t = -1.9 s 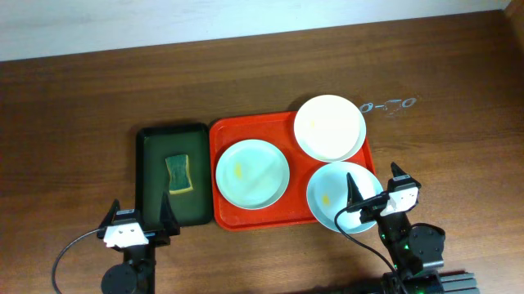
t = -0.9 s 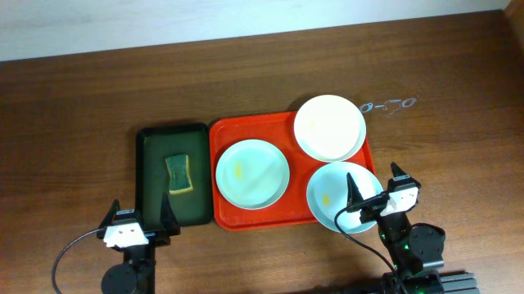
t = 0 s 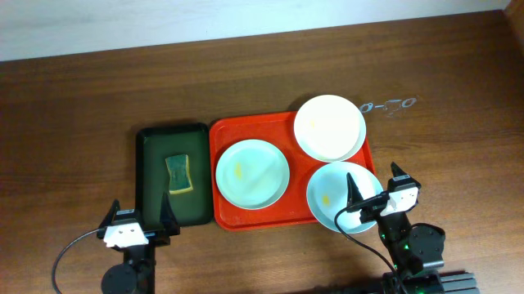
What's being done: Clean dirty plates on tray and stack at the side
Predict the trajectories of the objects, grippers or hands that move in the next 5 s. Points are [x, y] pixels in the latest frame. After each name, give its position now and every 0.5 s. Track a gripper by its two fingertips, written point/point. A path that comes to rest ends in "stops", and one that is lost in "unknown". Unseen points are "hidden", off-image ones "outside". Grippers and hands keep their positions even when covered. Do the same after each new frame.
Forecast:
robot's left gripper: [120, 200]/[163, 193] [120, 200]/[163, 193] [120, 200]/[163, 193] [126, 193]/[171, 192] [81, 172]/[140, 167] [145, 150]/[149, 149] [166, 165]/[175, 163] [162, 162]/[184, 156] [164, 161]/[182, 157] [165, 160]/[180, 157] [166, 171]/[183, 167]
robot's right gripper: [350, 174]/[391, 165] [350, 174]/[391, 165] [350, 174]/[391, 165] [345, 176]/[383, 165] [356, 144]/[401, 139] [306, 145]/[327, 146] [293, 160]/[310, 159] [293, 163]/[306, 162] [287, 166]/[292, 166] [287, 168]/[287, 169] [288, 169]/[288, 169]

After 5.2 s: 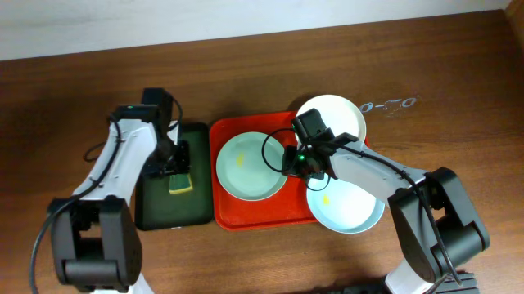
green and yellow sponge: [178, 174] [178, 174] [178, 171] [174, 159] [171, 158] [171, 155] [171, 153] [187, 149] [216, 146] [226, 152] [236, 158]
robot's left gripper: [169, 176]/[187, 173] [168, 174]/[187, 170] [177, 175]/[180, 175] [171, 159]/[171, 159] [170, 161]/[170, 161] [170, 158]/[170, 158] [170, 157]/[170, 157] [169, 149]/[169, 149] [237, 144]/[237, 144] [240, 145]/[240, 145] [240, 154]/[240, 154]
robot's right gripper: [288, 169]/[288, 169] [288, 169]/[288, 169] [288, 169]/[288, 169] [294, 179]/[294, 179] [290, 167]/[295, 168] [292, 164]/[294, 164] [293, 164]/[293, 164] [291, 168]/[292, 168] [291, 168]/[291, 168] [282, 169]/[292, 168] [287, 171]/[287, 171]

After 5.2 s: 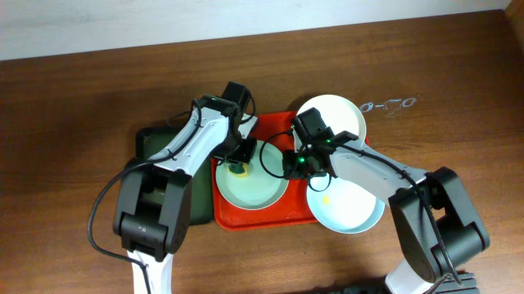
green and yellow sponge: [240, 161] [243, 159] [247, 157] [246, 166] [242, 173] [242, 163] [223, 158] [179, 166] [184, 176] stops
robot's left gripper: [242, 163]/[242, 163] [237, 156]/[237, 156] [251, 169]/[251, 169] [233, 173]/[233, 173] [248, 168]/[248, 168] [239, 175]/[239, 175] [214, 156]/[214, 156] [182, 177]/[182, 177] [124, 136]/[167, 123] [95, 137]/[141, 117] [95, 137]/[141, 117]

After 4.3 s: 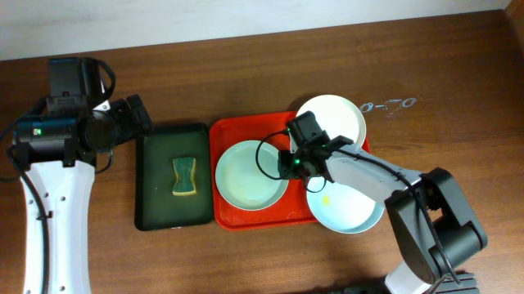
pale green plate: [252, 175] [251, 175] [246, 166] [237, 142] [184, 152] [173, 150] [174, 150] [215, 130] [255, 109] [308, 103] [380, 118]
robot's right gripper: [279, 170]/[287, 169] [284, 170]/[284, 170] [287, 175]/[287, 175] [274, 140]/[274, 140] [221, 145]/[221, 145] [203, 139]/[203, 139] [203, 138]/[203, 138] [205, 137]/[206, 137] [245, 122]/[245, 122] [367, 92]/[368, 92] [458, 116]/[458, 117]

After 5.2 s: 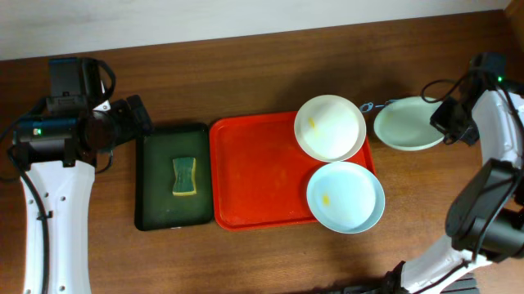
white plate: [330, 128] [330, 128] [330, 128] [330, 128] [330, 128] [330, 128] [330, 128] [299, 142] [268, 155] [249, 164] [251, 166]
robot's right gripper: [447, 134]/[447, 134] [423, 131]/[444, 141] [352, 112]/[365, 108] [358, 119]/[366, 117] [352, 121]/[352, 121] [310, 127]/[323, 126] [357, 116]/[367, 114] [357, 120]/[357, 120] [285, 153]/[285, 153] [282, 155]/[289, 154] [284, 156]/[284, 156]

